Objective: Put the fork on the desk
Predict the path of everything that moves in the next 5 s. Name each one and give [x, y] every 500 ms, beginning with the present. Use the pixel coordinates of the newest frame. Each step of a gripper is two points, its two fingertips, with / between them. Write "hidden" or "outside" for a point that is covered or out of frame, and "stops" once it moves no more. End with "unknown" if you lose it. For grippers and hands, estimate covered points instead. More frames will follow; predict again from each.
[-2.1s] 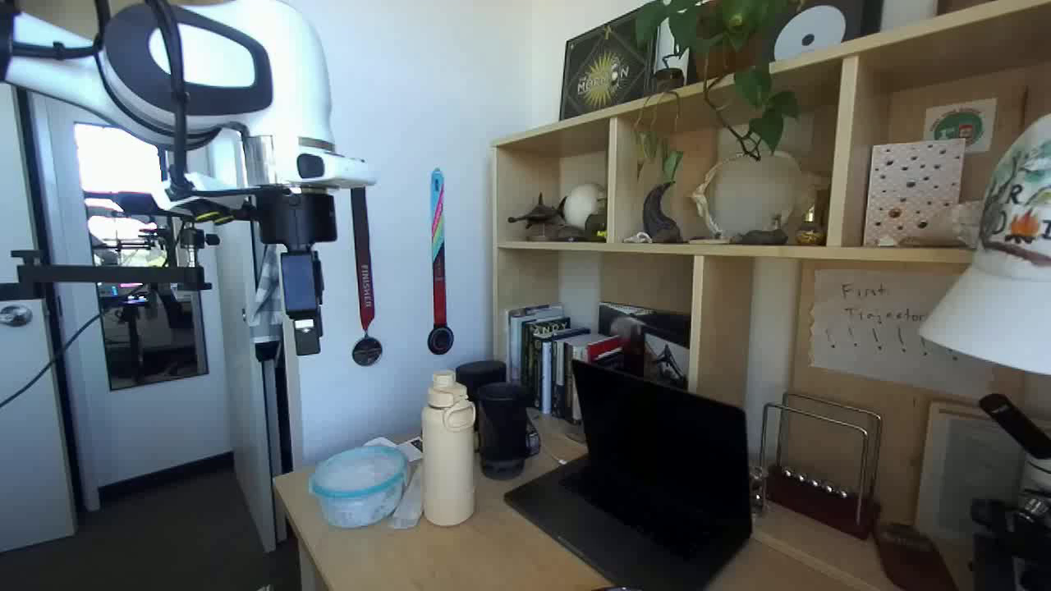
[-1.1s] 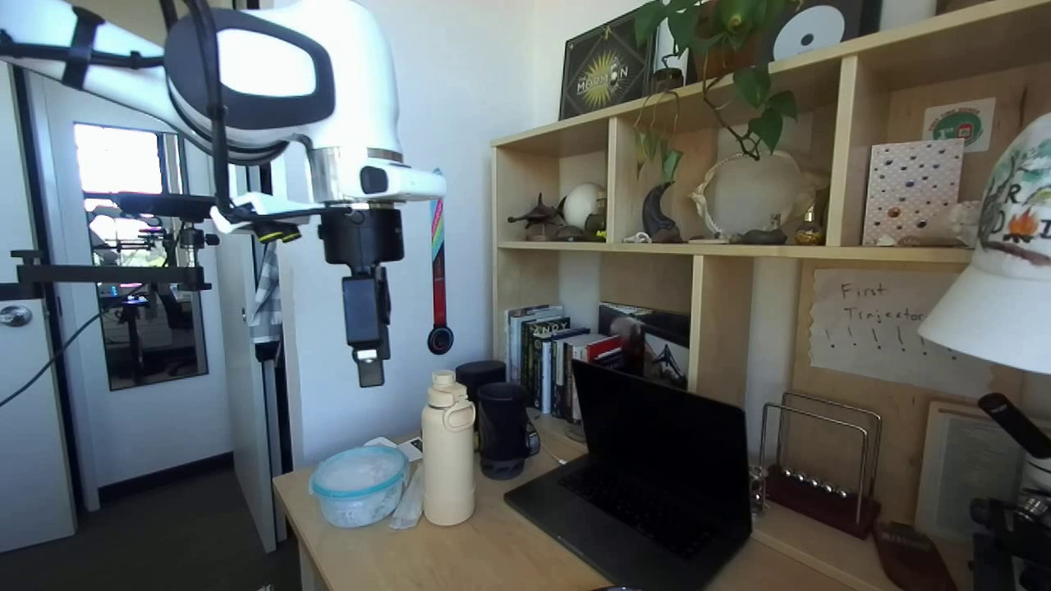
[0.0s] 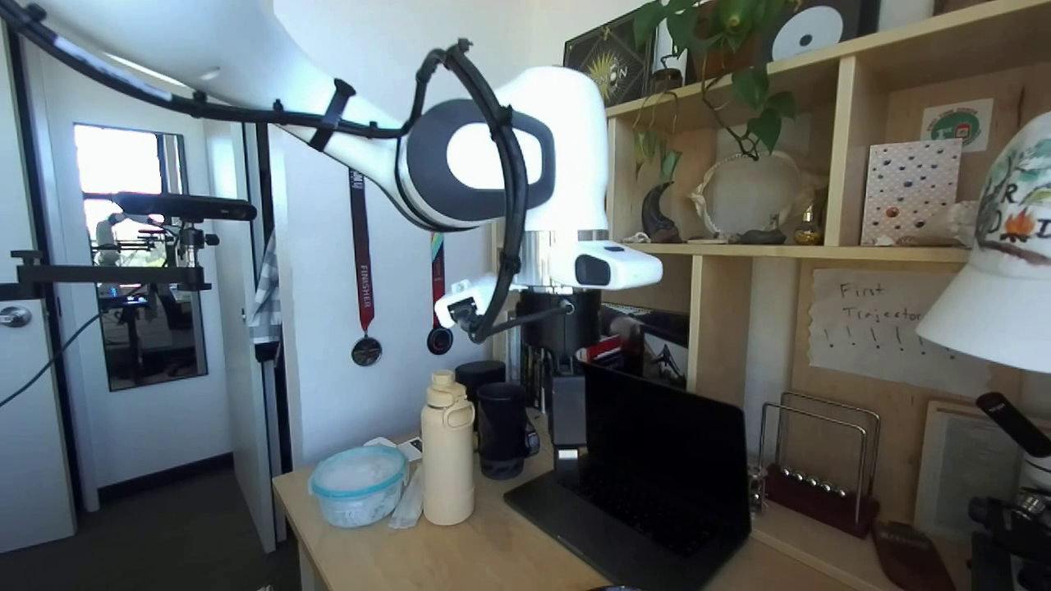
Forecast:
metal fork: hidden hidden hidden hidden hidden hidden hidden hidden hidden [624, 519] [571, 481]
gripper: [568, 479]/[558, 434] [583, 526]/[574, 472] [586, 533]/[575, 478] outside/[615, 551] outside outside outside outside outside [657, 550]/[656, 548] [582, 480]/[581, 478]

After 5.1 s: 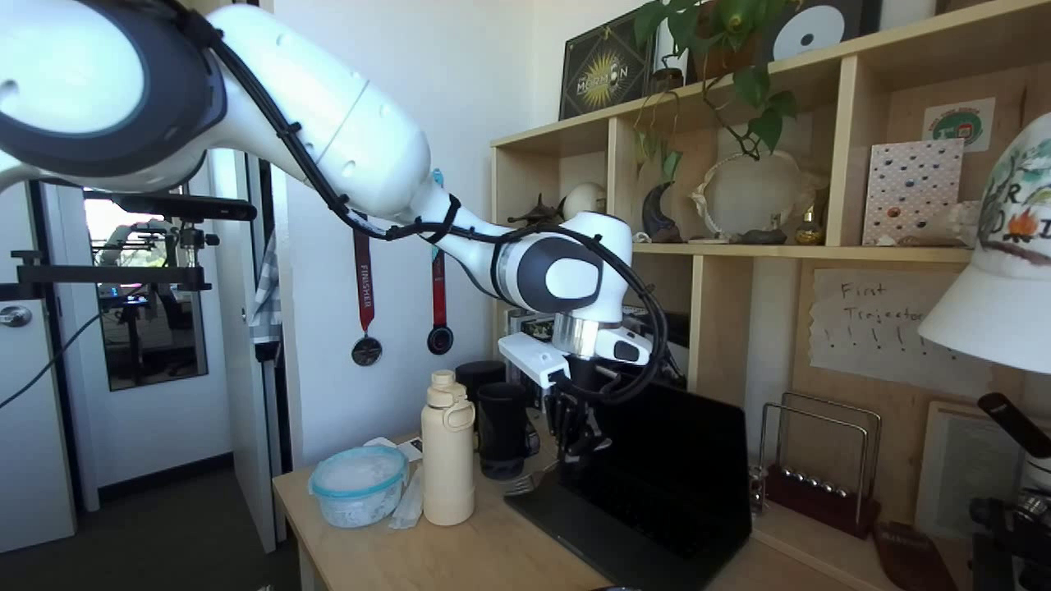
metal fork: [553, 468] [514, 492] [475, 516] [451, 547] [441, 554] stops
gripper: [567, 475]/[565, 474] [523, 497]/[522, 496] [489, 520]/[488, 518] [466, 548]/[465, 546] [454, 552]/[452, 546] [473, 558]/[455, 524] [532, 576]/[500, 527] [588, 560]/[551, 514] [611, 563]/[573, 518] outside/[571, 546] outside/[562, 573]

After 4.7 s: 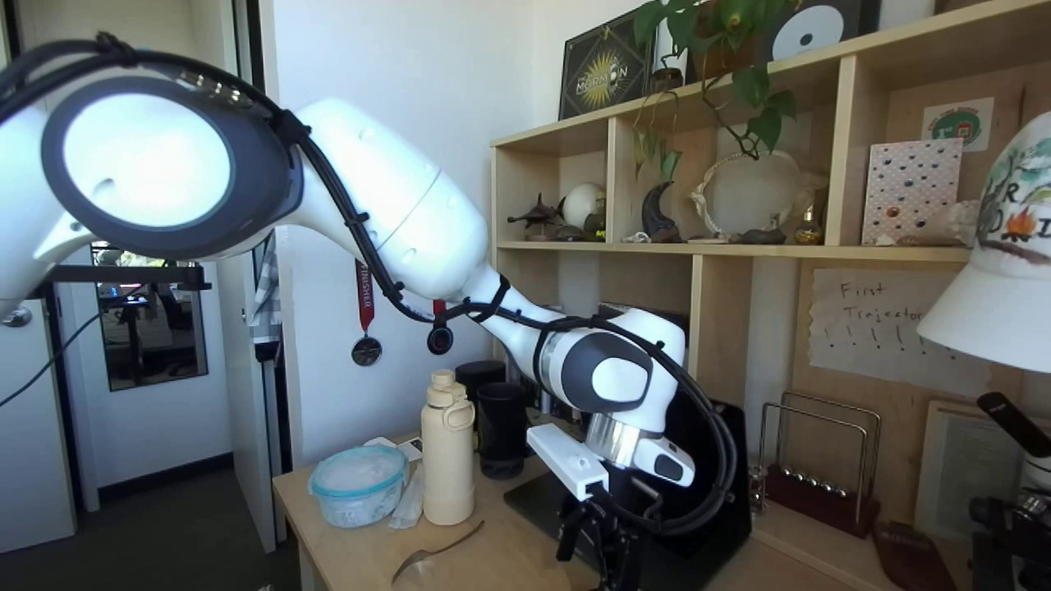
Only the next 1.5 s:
gripper: outside/[565, 561] outside/[566, 575] outside/[569, 577] outside/[576, 581]

